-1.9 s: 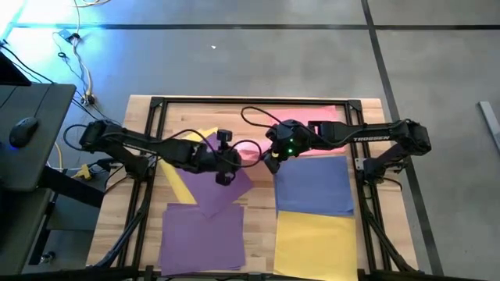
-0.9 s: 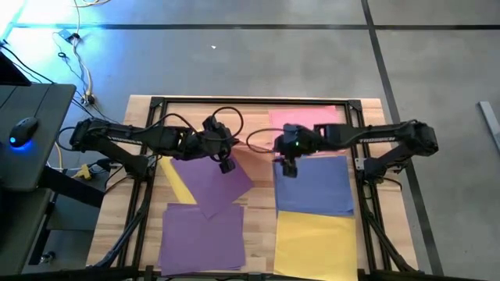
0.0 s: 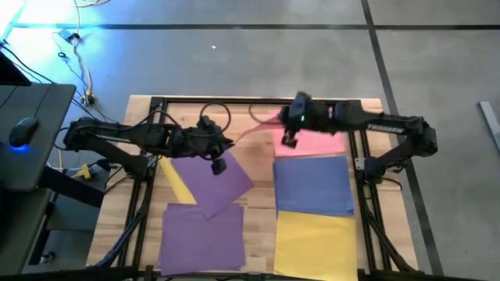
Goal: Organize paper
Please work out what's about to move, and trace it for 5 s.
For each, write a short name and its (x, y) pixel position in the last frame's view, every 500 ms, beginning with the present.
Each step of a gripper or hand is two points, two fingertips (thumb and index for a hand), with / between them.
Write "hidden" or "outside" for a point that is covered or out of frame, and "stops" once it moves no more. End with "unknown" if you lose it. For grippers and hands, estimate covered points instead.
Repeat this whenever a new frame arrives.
pink paper sheet: (262, 129) (305, 114) (314, 119) (312, 124) (307, 130) stops
human hand: outside outside outside outside (322, 279)/(328, 274) (323, 278)/(329, 268) (323, 278)/(330, 266) (320, 274)/(327, 261) (317, 274)/(322, 261) (317, 273)/(321, 259) (318, 272)/(322, 255)
robot's left gripper: (234, 143)/(235, 144) (223, 144)/(224, 146) stops
robot's right gripper: (277, 121)/(277, 121) (312, 107)/(312, 107) (321, 104)/(321, 104) (306, 119)/(306, 119) (304, 118)/(304, 118) (302, 115)/(302, 115) (305, 118)/(305, 118) (302, 118)/(302, 118) (297, 116)/(297, 116) (298, 121)/(298, 121) (297, 117)/(297, 116)

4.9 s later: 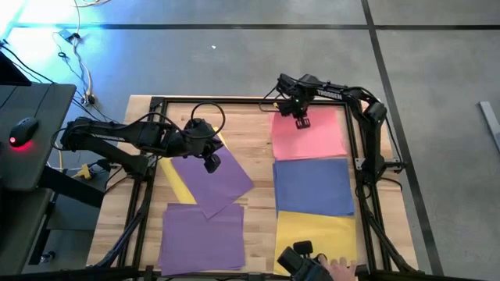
human hand: (317, 272)/(321, 257) (321, 269)/(327, 248) outside outside outside outside outside outside outside outside outside
robot's left gripper: (222, 143)/(222, 144) (222, 143)/(223, 145) (221, 143)/(222, 144) (221, 141)/(222, 143) (220, 141)/(221, 142) (220, 139)/(221, 141) (220, 138)/(221, 140) (220, 140)/(221, 141) (220, 142)/(221, 143) (220, 145)/(221, 146) (191, 154)/(191, 154)
robot's right gripper: (296, 117)/(296, 117) (304, 113)/(303, 106) (298, 127)/(300, 123) (300, 144)/(300, 144) (301, 138)/(301, 138) (301, 137)/(301, 137) (297, 164)/(297, 164) (305, 186)/(305, 186) (308, 179)/(308, 179) (302, 173)/(302, 173) (273, 185)/(273, 185)

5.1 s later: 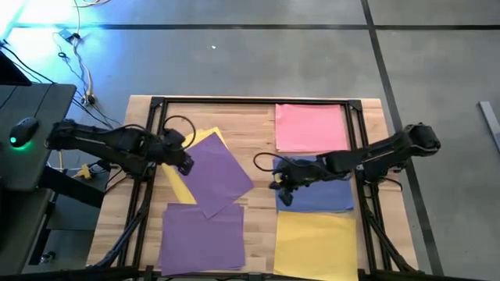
purple paper sheet: (212, 175) (212, 175) (213, 176) (217, 174) (221, 162) (223, 145) (228, 139) (232, 156) (235, 174) (226, 187) (212, 197)
yellow paper sheet: (207, 169) (207, 169) (209, 169) (216, 168) (224, 165) stops
robot's left gripper: (190, 157)/(190, 157) (190, 172)/(190, 172) (190, 177)/(190, 177) (196, 169)/(196, 169) (197, 156)/(197, 156) (196, 164)/(191, 176) (218, 166)/(216, 181) (232, 157)/(232, 168) (232, 180)/(232, 180) (217, 197)/(217, 197) (200, 198)/(200, 198)
robot's right gripper: (269, 186)/(269, 186) (250, 192)/(250, 188) (247, 191)/(244, 181) (253, 191)/(253, 190) (240, 181)/(240, 181) (240, 166)/(240, 166) (247, 168)/(247, 168) (249, 176)/(249, 176) (252, 192)/(252, 192) (245, 197)/(248, 192) (247, 207)/(251, 195)

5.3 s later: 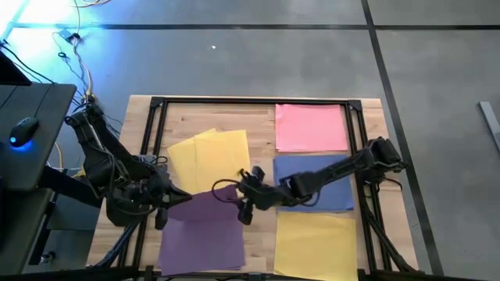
purple paper sheet: (203, 205) (202, 204) (209, 208) (208, 213) (206, 218) (205, 223) (202, 227) (200, 231) (202, 236) stops
robot's left gripper: (192, 198)/(192, 198) (191, 196)/(191, 196) (179, 197)/(178, 199) (158, 180)/(156, 183) (161, 178)/(160, 180) (157, 185)/(156, 187) (157, 188)/(156, 191) (161, 199)/(161, 204) (176, 191)/(178, 203) (183, 198)/(183, 212) (191, 195)/(191, 210)
robot's right gripper: (230, 199)/(234, 187) (216, 199)/(216, 198) (222, 203)/(222, 203) (207, 211)/(207, 211) (202, 207)/(202, 207) (202, 212)/(202, 212) (199, 209)/(199, 209) (197, 208)/(197, 208) (200, 216)/(200, 216) (201, 211)/(201, 211) (201, 211)/(201, 211)

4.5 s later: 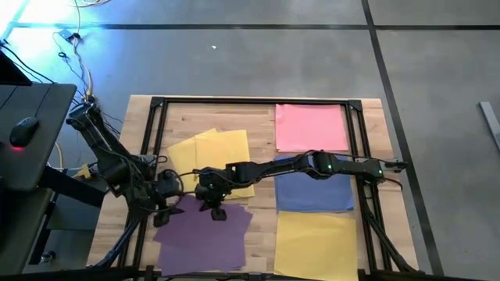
robot's left gripper: (183, 198)/(183, 212) (191, 195)/(191, 210) (189, 192)/(187, 206) (182, 201)/(182, 201) (162, 211)/(162, 211) (170, 219)/(170, 219) (166, 219)/(168, 222) (158, 230)/(162, 236) (162, 213)/(165, 221) (156, 216)/(160, 227) (150, 222)/(154, 233)
robot's right gripper: (201, 211)/(201, 211) (201, 211)/(201, 211) (200, 211)/(200, 211) (197, 206)/(197, 204) (210, 207)/(212, 198) (231, 220)/(234, 213) (234, 230)/(237, 223) (238, 218)/(240, 210) (236, 209)/(238, 202) (241, 210)/(242, 203) (240, 195)/(240, 188)

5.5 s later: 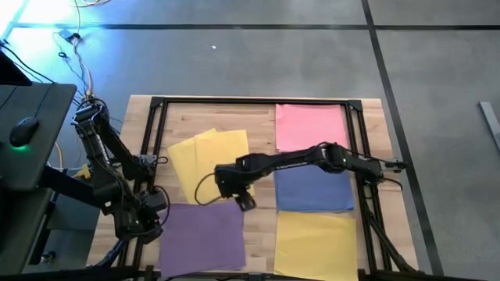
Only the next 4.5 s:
yellow paper sheet: (224, 165) (224, 165) (242, 160) (252, 177) (284, 245) (319, 254) (313, 220) (301, 215) (287, 228) (280, 251)
yellow paper sheet: (204, 166) (204, 166) (222, 159) (230, 157) stops
robot's left gripper: (158, 220)/(162, 231) (160, 219)/(163, 230) (162, 217)/(166, 228) (182, 189)/(186, 200) (196, 171)/(199, 185) (236, 198)/(229, 214) (271, 225)/(262, 241) (276, 214)/(273, 230) (274, 228)/(274, 229) (269, 231)/(269, 231)
robot's right gripper: (235, 200)/(231, 191) (248, 198)/(246, 185) (248, 192)/(248, 192) (244, 204)/(244, 204) (273, 264)/(273, 264) (312, 271)/(312, 271) (296, 238)/(296, 238) (288, 230)/(288, 230) (278, 229)/(278, 229) (283, 232)/(288, 227)

